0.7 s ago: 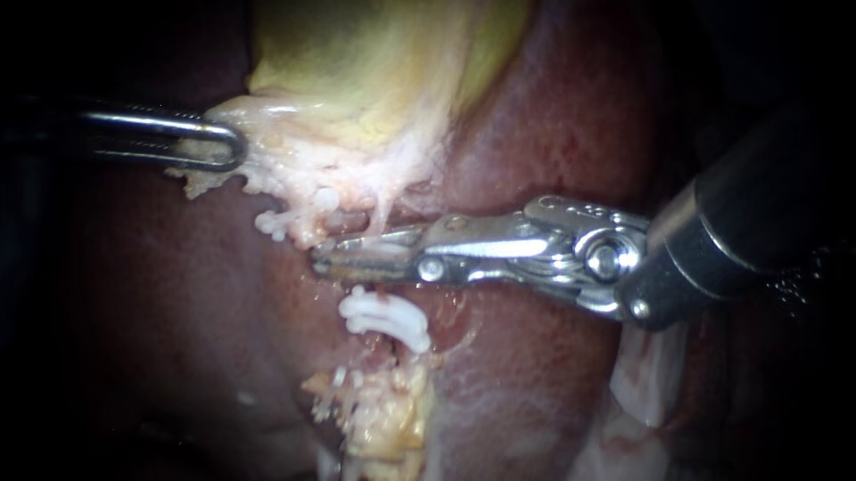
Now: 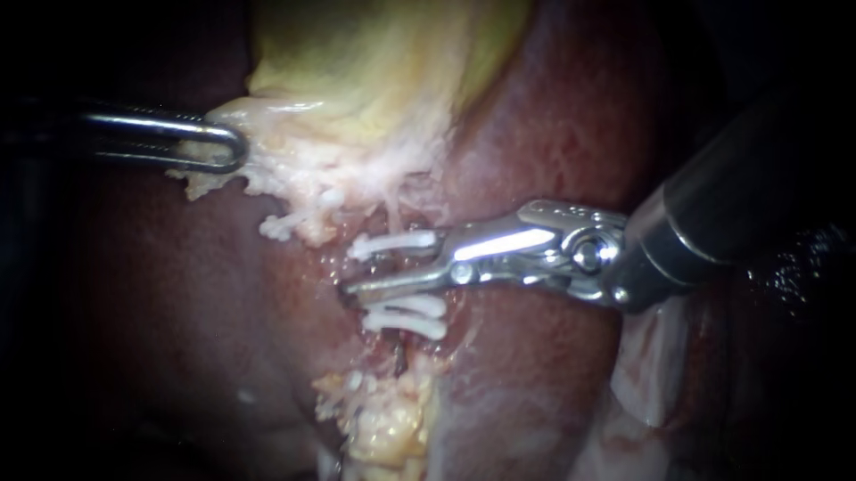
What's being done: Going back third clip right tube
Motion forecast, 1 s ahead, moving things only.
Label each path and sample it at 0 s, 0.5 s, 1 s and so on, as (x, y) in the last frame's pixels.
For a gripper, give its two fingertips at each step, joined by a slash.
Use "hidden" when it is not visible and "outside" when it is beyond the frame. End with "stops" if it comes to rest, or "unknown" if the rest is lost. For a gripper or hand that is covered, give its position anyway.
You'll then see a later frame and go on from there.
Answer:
right gripper: (354, 246)/(342, 290) (412, 241)/(406, 298) (475, 239)/(471, 314)

